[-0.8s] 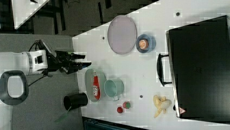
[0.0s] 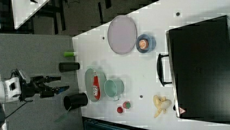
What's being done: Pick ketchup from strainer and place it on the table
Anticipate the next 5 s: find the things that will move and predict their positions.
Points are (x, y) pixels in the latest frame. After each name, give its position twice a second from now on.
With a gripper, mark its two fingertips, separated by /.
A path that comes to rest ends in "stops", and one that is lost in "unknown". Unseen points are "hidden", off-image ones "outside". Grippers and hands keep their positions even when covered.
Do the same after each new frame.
red ketchup bottle: (96, 87) (96, 87) (96, 87) (96, 87) (96, 87) (94, 86) (84, 86) (74, 86) (69, 83) (86, 71) (104, 59)
black robot gripper: (61, 78)/(69, 87) (66, 87)/(72, 91) (71, 93)/(76, 93) (85, 91)/(88, 91) (93, 91)/(96, 91) (94, 90)/(98, 91) (84, 90)/(88, 91) (74, 90)/(78, 91) (68, 89)/(72, 89) (86, 78)/(90, 78) (104, 67)/(108, 67)

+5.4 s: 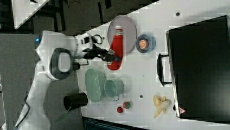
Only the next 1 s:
red ketchup bottle: (116, 50) (123, 56) (130, 62)
black robot gripper: (117, 59)/(121, 59) (125, 64)/(129, 64) (132, 70)/(136, 70)

